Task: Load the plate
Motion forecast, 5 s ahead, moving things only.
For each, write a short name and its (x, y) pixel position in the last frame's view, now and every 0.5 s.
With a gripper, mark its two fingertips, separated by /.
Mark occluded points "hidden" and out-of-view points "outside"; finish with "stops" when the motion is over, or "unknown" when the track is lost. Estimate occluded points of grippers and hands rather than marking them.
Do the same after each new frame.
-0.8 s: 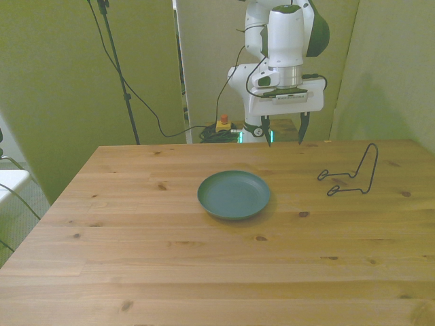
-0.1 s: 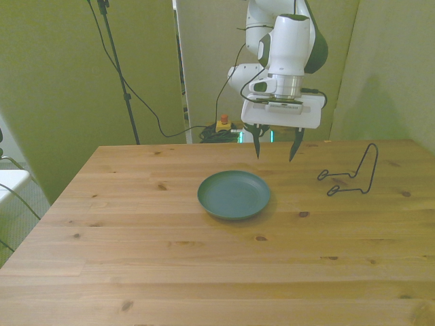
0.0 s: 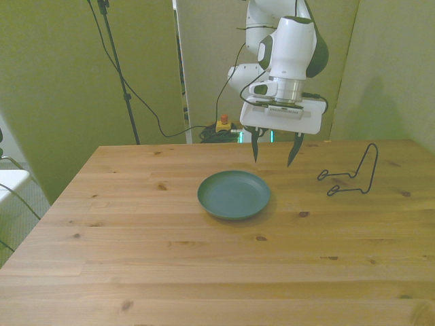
green plate: (234, 195) (234, 195) (233, 195) (233, 195) (231, 195) (228, 194) (230, 190) (245, 189) (277, 166) (310, 144) (330, 138)
robot gripper: (256, 162)/(287, 167) (244, 178)/(275, 189) (243, 182)/(272, 192) (243, 186)/(268, 195) (247, 190)/(265, 197) (256, 196)/(262, 198) (259, 197)/(262, 199) (275, 195)/(279, 196) (303, 158)/(307, 159) (331, 121)/(335, 122) (350, 110)/(354, 109)

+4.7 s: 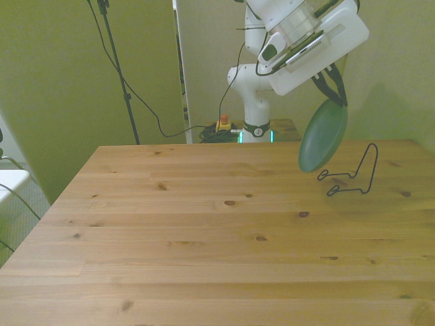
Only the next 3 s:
green plate: (323, 135) (335, 140) (346, 144) (358, 149) (359, 152) (359, 155) (360, 157)
robot gripper: (343, 107)/(347, 107) (354, 112)/(358, 111) (366, 118)/(370, 116) (378, 123)/(381, 121) (375, 127)/(383, 121) (372, 131)/(386, 121) (370, 134)/(387, 121)

